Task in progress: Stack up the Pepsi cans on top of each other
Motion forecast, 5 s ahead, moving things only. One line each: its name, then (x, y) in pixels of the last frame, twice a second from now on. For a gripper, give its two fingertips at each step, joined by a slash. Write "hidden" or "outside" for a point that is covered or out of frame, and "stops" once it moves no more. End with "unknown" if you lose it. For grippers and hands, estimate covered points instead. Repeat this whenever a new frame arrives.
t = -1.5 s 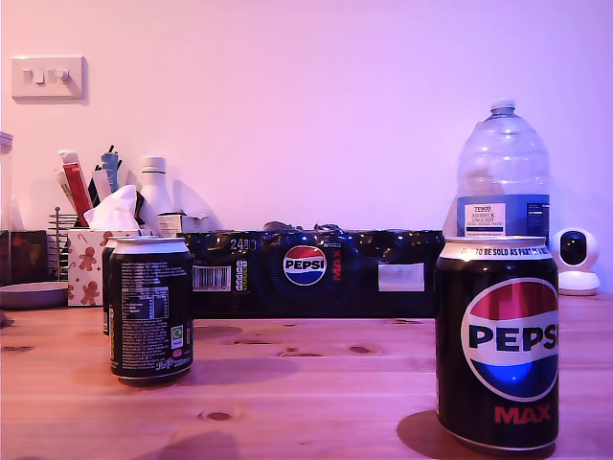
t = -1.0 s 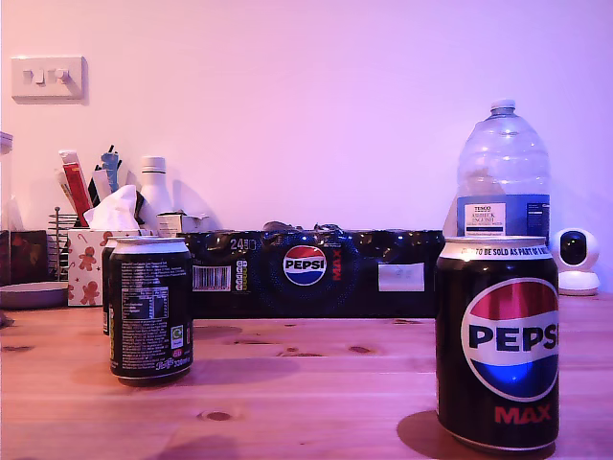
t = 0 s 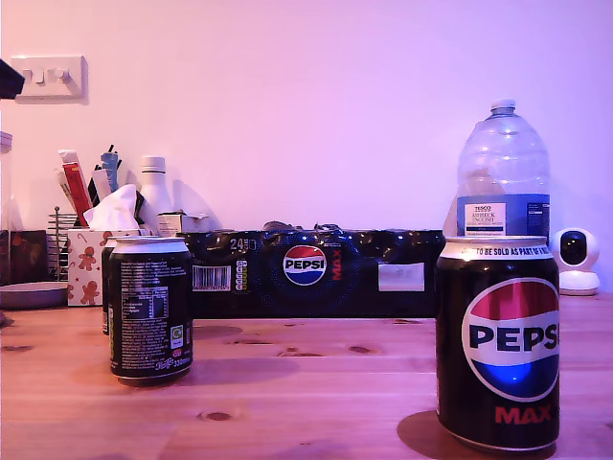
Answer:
black Pepsi Max can: (133, 287) (133, 287) (133, 287) (133, 287) (133, 287) (133, 287) (133, 287) (133, 287) (133, 287) (133, 278) (132, 234)
left gripper: (22, 83)/(14, 95) (44, 107)/(32, 114) (66, 131)/(49, 133) (66, 151)/(47, 153) (86, 219)/(66, 223) (130, 273)/(101, 278) (156, 283)/(124, 286) (157, 298)/(131, 299) (154, 302)/(133, 302) (153, 292)/(133, 293) (153, 248)/(132, 249)

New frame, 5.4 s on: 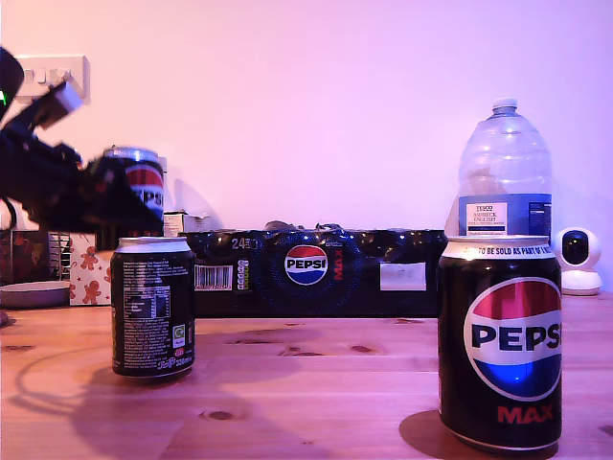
black Pepsi Max can: (129, 203) (127, 166) (131, 126) (145, 112) (157, 147) (150, 165) stops
left gripper: (153, 220)/(129, 223) (156, 187)/(127, 194) (166, 152)/(130, 162) (182, 141)/(143, 152) (191, 174)/(154, 182) (186, 193)/(149, 198) (186, 194)/(149, 200) (186, 195)/(149, 200) (187, 195)/(148, 201) (188, 183)/(147, 190) (189, 151)/(147, 162)

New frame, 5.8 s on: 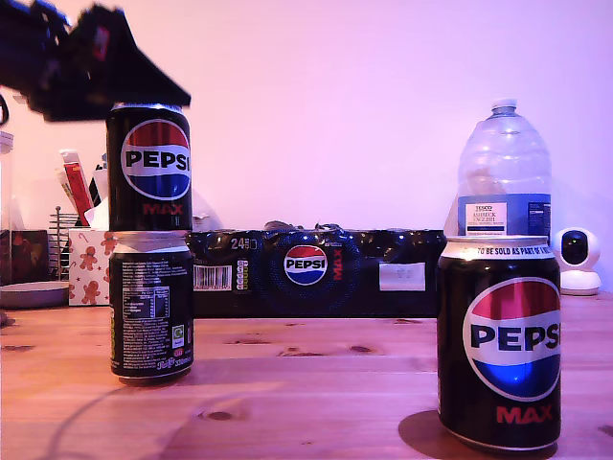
left gripper: (190, 101)/(147, 117) (185, 67)/(143, 85) outside outside outside outside outside outside outside outside outside
right gripper: outside outside outside outside outside (511, 172)/(566, 214) (466, 174)/(548, 211) (448, 244)/(525, 264) (445, 288)/(511, 294) (440, 288)/(488, 294) (442, 290)/(485, 295)

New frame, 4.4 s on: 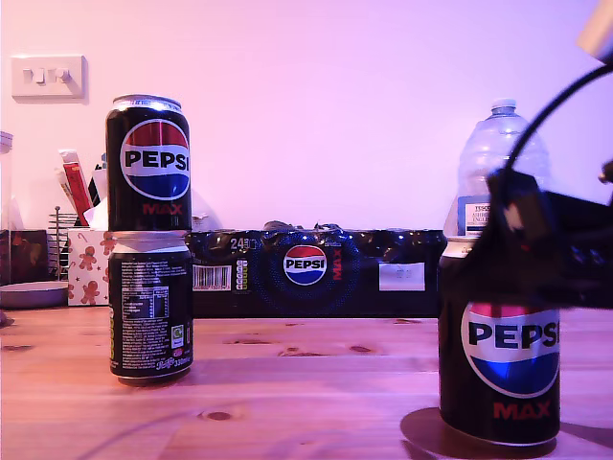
black Pepsi Max can: (500, 342) (500, 342) (506, 341) (480, 295) (447, 238) (415, 182) (371, 72) (305, 14) (247, 18) (195, 17) (144, 15)
left gripper: outside outside outside outside outside (33, 39)/(27, 50) (47, 53)/(41, 64) (57, 69)/(51, 80) stops
right gripper: (441, 289)/(488, 295) (439, 285)/(484, 291) (454, 309)/(492, 310) (439, 271)/(476, 277) (417, 218)/(454, 229) (394, 164)/(432, 182) (352, 61)/(390, 72) (284, 0)/(320, 14) (224, 0)/(259, 19) (172, 0)/(208, 18) (120, 0)/(156, 17)

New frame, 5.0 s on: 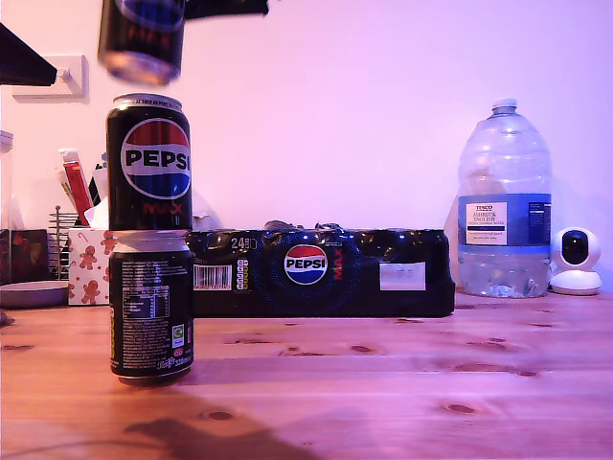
black Pepsi Max can: (144, 15) (146, 22) (148, 29) stops
left gripper: (57, 72)/(51, 83) (57, 72)/(51, 83) (57, 72)/(51, 83) (57, 72)/(51, 83) (57, 72)/(51, 83) (57, 72)/(51, 83) (57, 72)/(51, 83) (58, 57)/(53, 68) (47, 57)/(41, 69) (36, 61)/(30, 73) (31, 74)/(25, 85)
right gripper: (120, 0)/(156, 17) (116, 2)/(163, 29) (112, 4)/(169, 42) (112, 4)/(172, 35) (113, 2)/(173, 25) (115, 0)/(175, 14) outside outside outside (334, 77)/(339, 83) (383, 120)/(388, 125)

